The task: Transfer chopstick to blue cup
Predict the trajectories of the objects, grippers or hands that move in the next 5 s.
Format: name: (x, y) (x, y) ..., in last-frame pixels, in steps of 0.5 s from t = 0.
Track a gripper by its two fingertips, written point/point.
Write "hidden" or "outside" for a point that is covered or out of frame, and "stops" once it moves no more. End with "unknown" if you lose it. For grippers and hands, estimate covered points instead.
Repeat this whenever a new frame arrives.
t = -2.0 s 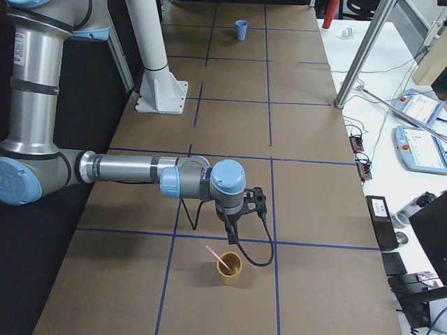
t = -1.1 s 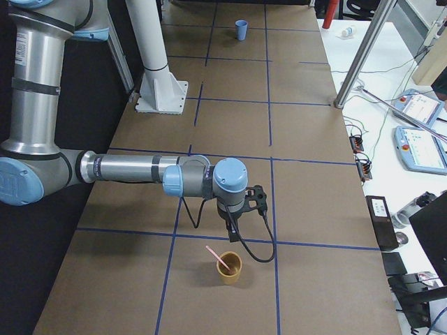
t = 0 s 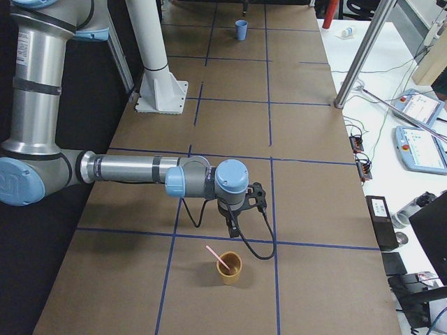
blue cup: (241, 30) (241, 30) (242, 31) (241, 42) (241, 64) (241, 78) (242, 83) (243, 88) stops
robot's left gripper: (243, 8)/(242, 14) (242, 15)/(241, 21) (240, 21)/(240, 23) (245, 23)/(245, 23) (241, 49)/(241, 49) (239, 77)/(239, 78) (241, 84)/(241, 84) (241, 83)/(241, 85) (240, 67)/(244, 73) (240, 61)/(243, 67) (239, 61)/(243, 67)
robot's right gripper: (227, 208)/(232, 232) (227, 205)/(232, 229) (227, 204)/(232, 228) (227, 204)/(232, 228) (228, 204)/(233, 227) (229, 203)/(235, 227) (229, 203)/(234, 227) (228, 203)/(234, 227) (228, 202)/(232, 226) (219, 221)/(217, 245) (213, 237)/(208, 263)

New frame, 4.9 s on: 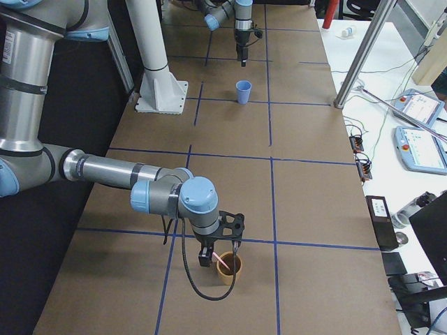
pink chopstick: (220, 260) (221, 260) (221, 261) (222, 262) (222, 259) (225, 246) (230, 231) (237, 178) (244, 118) (249, 79) (248, 76)
tan wooden cup: (229, 268) (229, 268) (229, 268) (228, 269) (228, 269) (233, 267) (239, 264) stops
robot's right gripper: (215, 234)/(210, 260) (212, 241)/(207, 267) (216, 243)/(211, 266) (215, 244)/(210, 264) (213, 252)/(213, 254) (219, 241)/(218, 244) (217, 207)/(216, 210) (237, 147)/(236, 149) (244, 84)/(243, 86) (244, 63)/(243, 64) (243, 58)/(242, 59)

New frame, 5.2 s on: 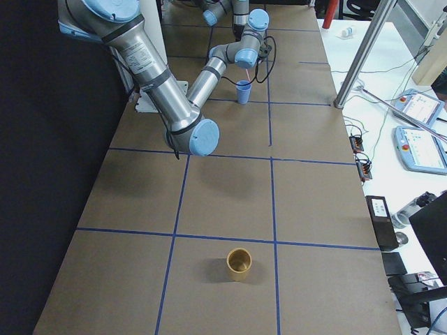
pink chopstick: (248, 75) (246, 76) hidden hidden hidden (242, 88) stops
robot's left gripper: (239, 56)/(243, 61) (239, 56)/(243, 61) (240, 56)/(243, 61) (242, 48)/(245, 53) (244, 31)/(244, 37) (247, 9)/(244, 16) outside outside stops
robot's right gripper: (242, 58)/(241, 59) (240, 60)/(239, 61) (242, 59)/(236, 68) (255, 66)/(244, 80) (261, 101)/(252, 117) (259, 154)/(256, 175) (252, 206)/(254, 231) (243, 220)/(246, 246) stops

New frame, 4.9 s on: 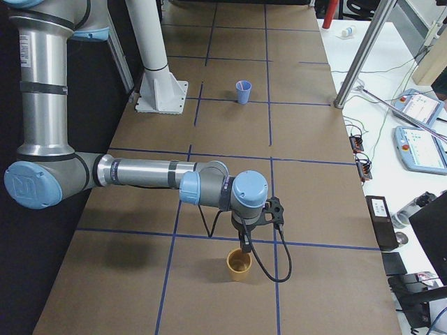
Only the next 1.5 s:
robot's right gripper: (240, 220)/(244, 246) (240, 218)/(244, 244) (241, 216)/(244, 242) (243, 212)/(247, 237)

